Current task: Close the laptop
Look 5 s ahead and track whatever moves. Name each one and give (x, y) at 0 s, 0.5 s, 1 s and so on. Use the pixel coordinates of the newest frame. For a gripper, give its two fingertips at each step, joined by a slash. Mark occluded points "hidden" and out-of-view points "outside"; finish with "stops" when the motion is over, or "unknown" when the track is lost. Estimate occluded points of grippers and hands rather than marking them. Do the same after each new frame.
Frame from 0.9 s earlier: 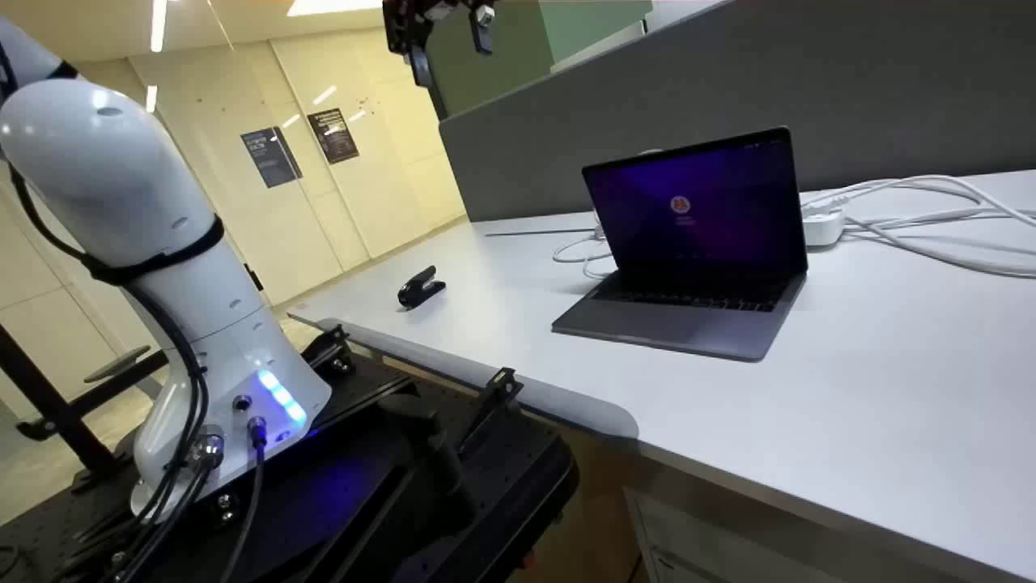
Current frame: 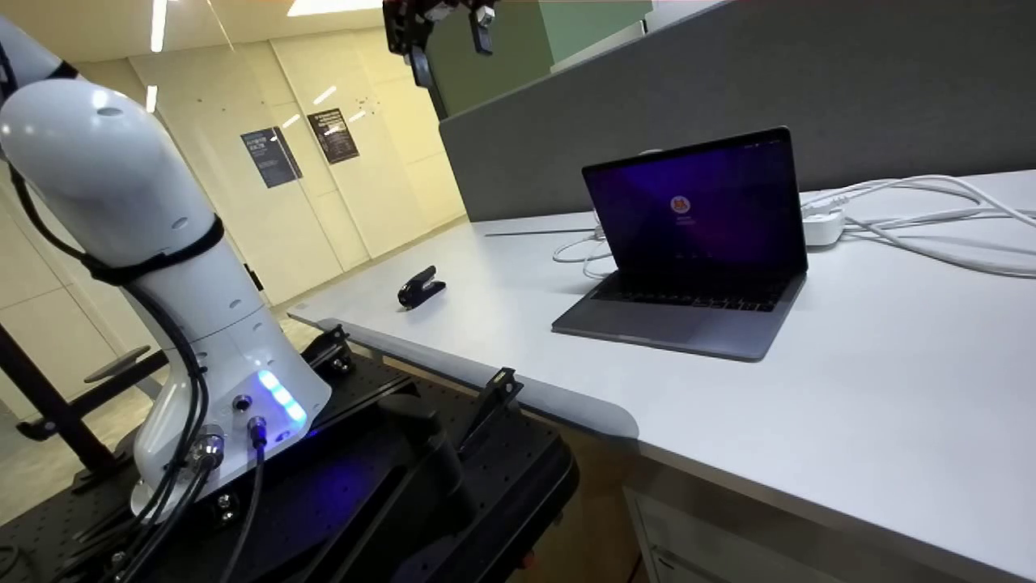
gripper: (487, 55)/(430, 85) (548, 40)/(495, 80) (608, 63)/(560, 91) (620, 82)/(572, 104) (654, 85)/(602, 111) (685, 98)/(630, 125) (686, 123)/(631, 143) (695, 135)/(638, 154) (696, 137)/(638, 156) (689, 154)/(631, 170) (677, 187)/(618, 197)

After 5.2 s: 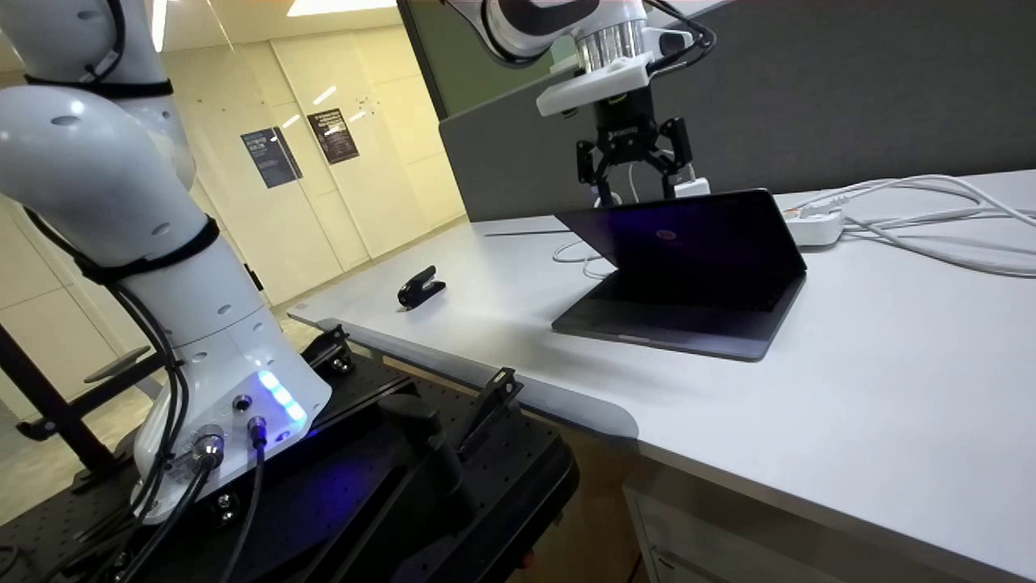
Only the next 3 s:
grey laptop: (686, 274) (685, 291) (685, 306) stops
gripper: (668, 203)/(611, 209) (654, 230)/(598, 232) (673, 265)/(619, 265) (668, 324)/(617, 314) (671, 334)/(622, 321) (691, 336)/(640, 324) (697, 330)/(647, 317)

